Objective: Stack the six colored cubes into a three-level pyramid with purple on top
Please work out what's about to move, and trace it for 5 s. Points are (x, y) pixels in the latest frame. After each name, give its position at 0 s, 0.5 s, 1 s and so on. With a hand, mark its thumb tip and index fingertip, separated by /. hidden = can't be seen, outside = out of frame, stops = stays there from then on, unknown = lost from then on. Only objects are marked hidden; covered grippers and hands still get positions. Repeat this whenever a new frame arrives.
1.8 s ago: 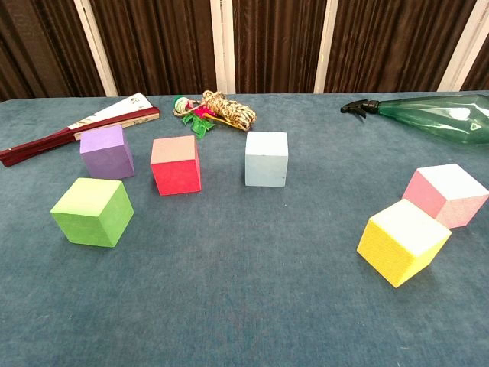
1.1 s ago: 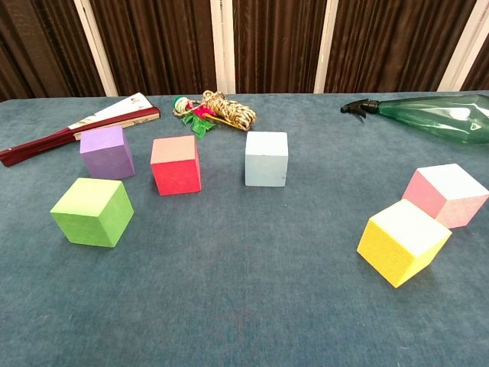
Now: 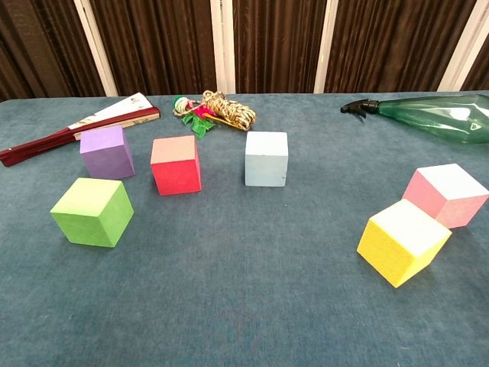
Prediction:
left robot hand: outside outside outside outside (81, 125)/(102, 74) (126, 148)/(142, 99) (152, 161)/(166, 114) (165, 170)/(176, 130) (173, 172)/(183, 136) (173, 168)/(182, 135) (176, 162)/(185, 132)

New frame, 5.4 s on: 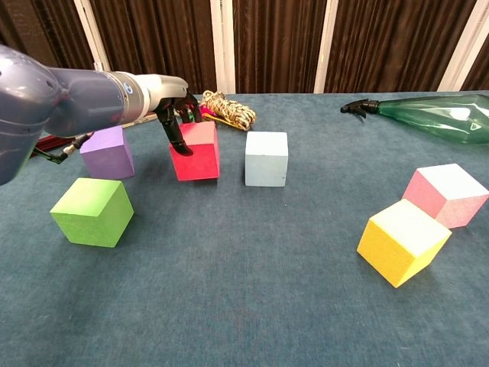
red cube: (195, 151) (205, 147) (211, 150) (217, 152) (223, 154) (225, 156) (226, 158) (224, 159) (223, 157) (226, 158) (228, 158)
left robot hand: (189, 154)/(199, 122) (200, 149)/(211, 118) (206, 153)/(216, 123) (213, 155)/(222, 124) (219, 157)/(227, 126) (222, 159)/(230, 128) (222, 162)/(230, 130) (220, 163)/(229, 131) (220, 160)/(228, 128) (222, 162)/(231, 130) (225, 162)/(234, 130)

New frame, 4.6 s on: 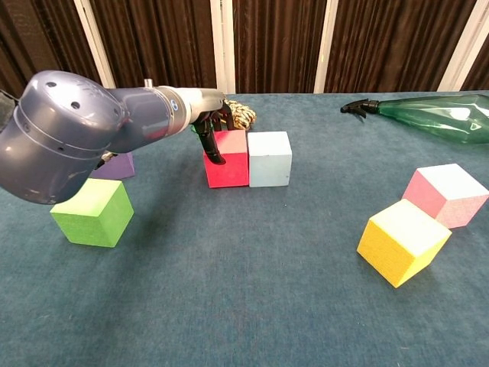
left robot hand: (222, 163)/(231, 131) (225, 162)/(235, 130) (225, 165)/(238, 117) (217, 146)/(234, 88) (163, 109)/(183, 36) (26, 20)/(34, 0) outside outside outside outside outside
right robot hand: outside outside outside outside outside outside outside outside (461, 266)/(381, 185) (431, 260)/(363, 199) (422, 256)/(362, 203)

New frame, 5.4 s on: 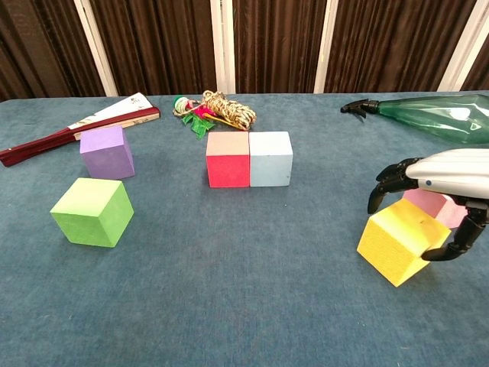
yellow cube: (402, 241) (403, 242) (401, 236) (386, 200) (365, 147) (358, 122) (352, 125) (340, 134) (324, 138) (318, 143) (316, 146)
right robot hand: (424, 256)/(371, 212) (426, 257)/(378, 216) (424, 251)/(377, 209) (404, 213)/(364, 170) (371, 154)/(348, 117) (355, 125)/(343, 92) (347, 127)/(340, 97) (335, 137)/(330, 107) (319, 140)/(315, 110) (313, 146)/(309, 115) (311, 150)/(307, 119)

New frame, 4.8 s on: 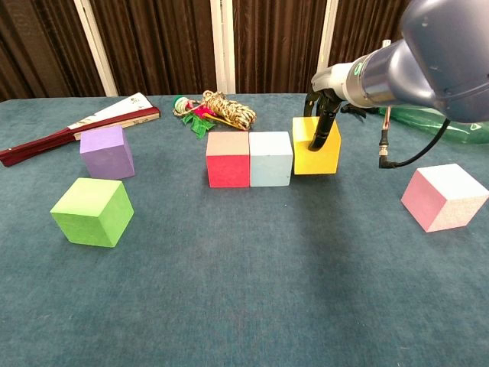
yellow cube: (316, 145) (315, 148) (313, 151) (313, 151) (312, 153) (311, 155) stops
right robot hand: (312, 148)/(307, 118) (310, 151)/(306, 120) (309, 154)/(303, 123) (308, 154)/(304, 124) (307, 157)/(302, 126) (307, 159)/(302, 127) (307, 160)/(301, 129) stops

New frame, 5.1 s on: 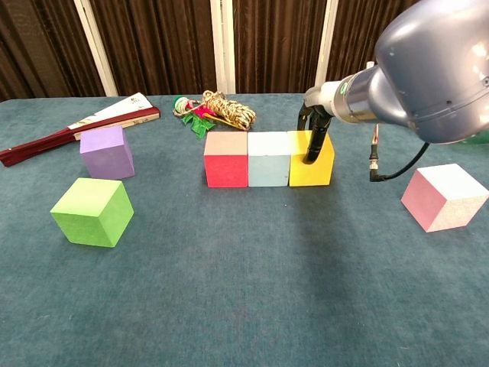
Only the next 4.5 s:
right robot hand: (306, 161)/(301, 131) (307, 163)/(302, 132) (308, 165)/(302, 132) (311, 166)/(302, 130) (318, 165)/(306, 125) (356, 148)/(339, 104) (418, 138)/(393, 85) (459, 172)/(420, 119) (474, 195)/(431, 144) (474, 205)/(434, 161)

